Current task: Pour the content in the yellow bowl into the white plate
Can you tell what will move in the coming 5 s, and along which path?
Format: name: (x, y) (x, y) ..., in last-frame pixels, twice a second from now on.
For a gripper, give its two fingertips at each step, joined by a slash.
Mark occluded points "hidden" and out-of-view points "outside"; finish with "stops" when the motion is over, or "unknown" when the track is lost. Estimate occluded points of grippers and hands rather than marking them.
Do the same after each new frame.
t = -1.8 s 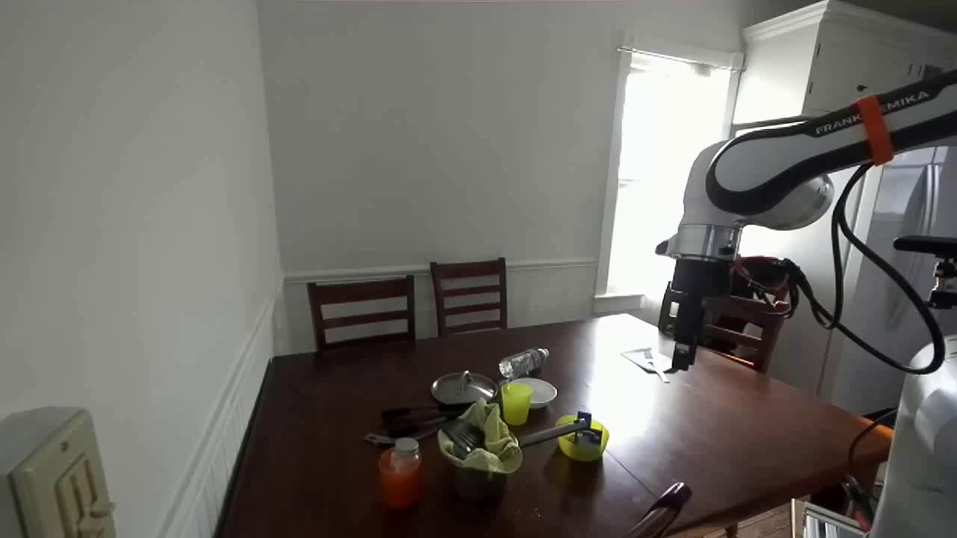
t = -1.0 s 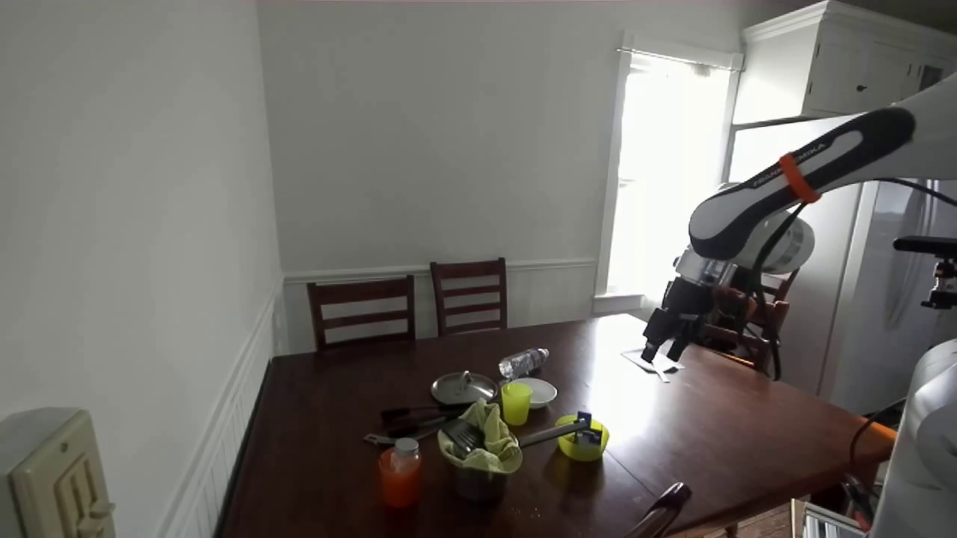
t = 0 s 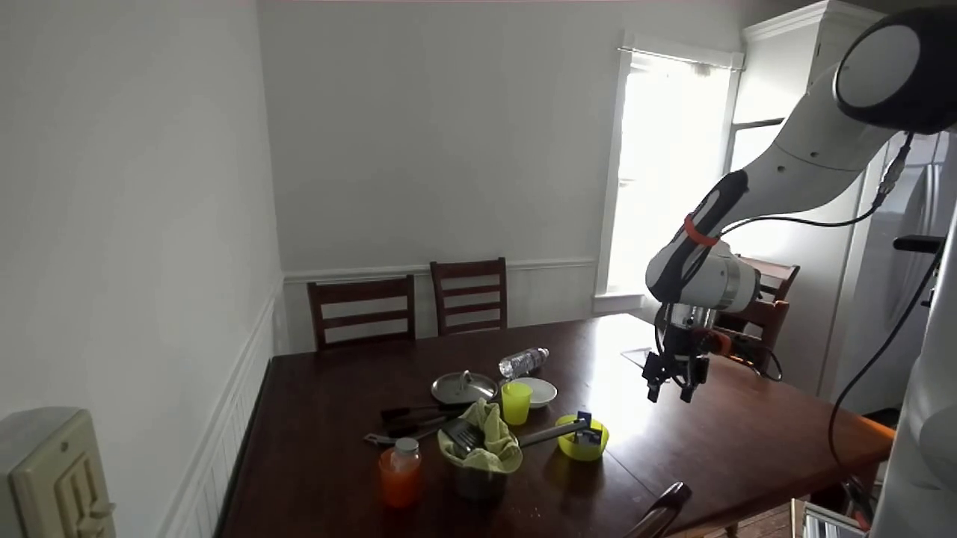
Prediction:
gripper: (685, 400)/(654, 401) (672, 408)/(645, 406) (660, 413)/(633, 410) (641, 419)/(623, 418) (622, 424)/(618, 423) (619, 424)/(610, 422) (609, 423)/(604, 422) (603, 426)/(597, 425) (611, 428)/(604, 427) (605, 428)/(599, 427) (602, 433)/(594, 430)

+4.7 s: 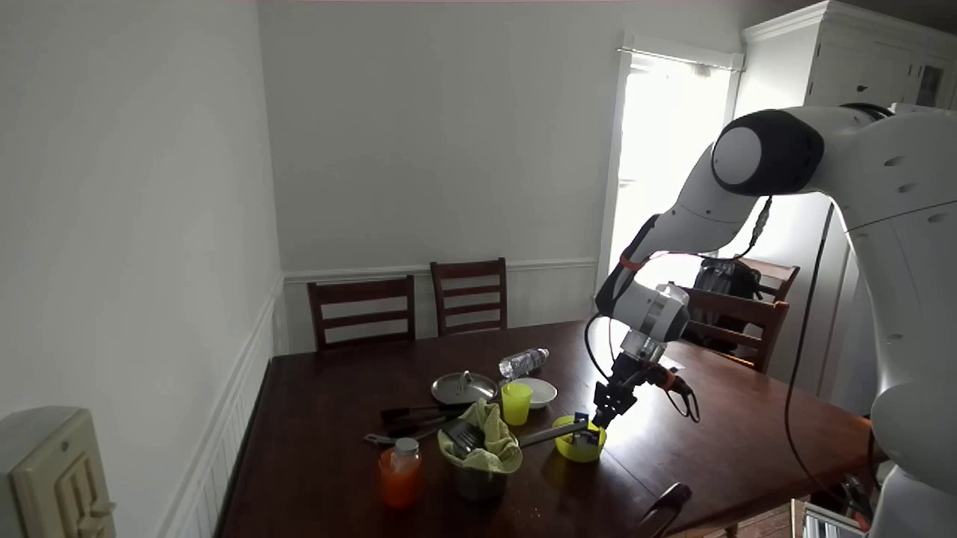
yellow bowl: (579, 438) (585, 432) (591, 427) (599, 410) (607, 375) (581, 361) (558, 351) (545, 358) stops
blue and white packet: (580, 424) (585, 419) (589, 414) (597, 399) (606, 365) (579, 353) (553, 345) (539, 355) (541, 357) (540, 370) (535, 383)
blue and white packet: (586, 438) (592, 432) (597, 427) (605, 410) (612, 375) (585, 363) (559, 354) (547, 361) (548, 362) (546, 371) (538, 390)
gripper: (604, 428)/(597, 426) (600, 436)/(594, 435) (595, 442)/(594, 442) (622, 413)/(621, 413) (628, 383)/(627, 383) (609, 364)/(608, 364) (576, 343)/(575, 343) (560, 345)/(559, 345) (561, 337)/(561, 338) (554, 343)/(554, 344) (552, 336)/(552, 337)

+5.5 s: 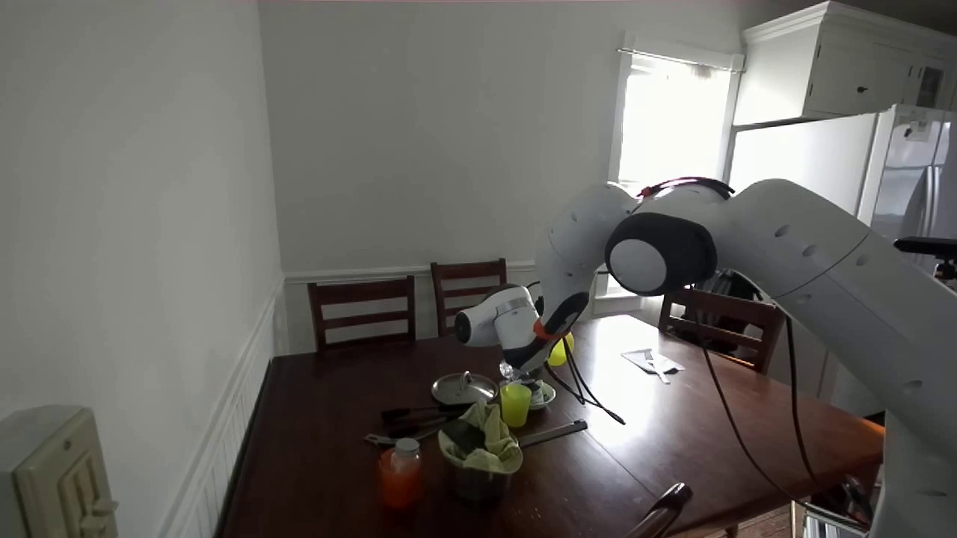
yellow bowl: (556, 347) (583, 337) (610, 328) (622, 347) (613, 354) (602, 361) (583, 368) (577, 383) stops
gripper: (556, 321)/(556, 322) (579, 297)/(578, 298) (624, 304)/(623, 305) (648, 345)/(647, 345) (634, 354)/(633, 354) (629, 368)/(628, 367) (603, 377)/(602, 376) (603, 384)/(591, 380) (618, 338)/(592, 328) (624, 325)/(595, 314) (624, 325)/(595, 314)

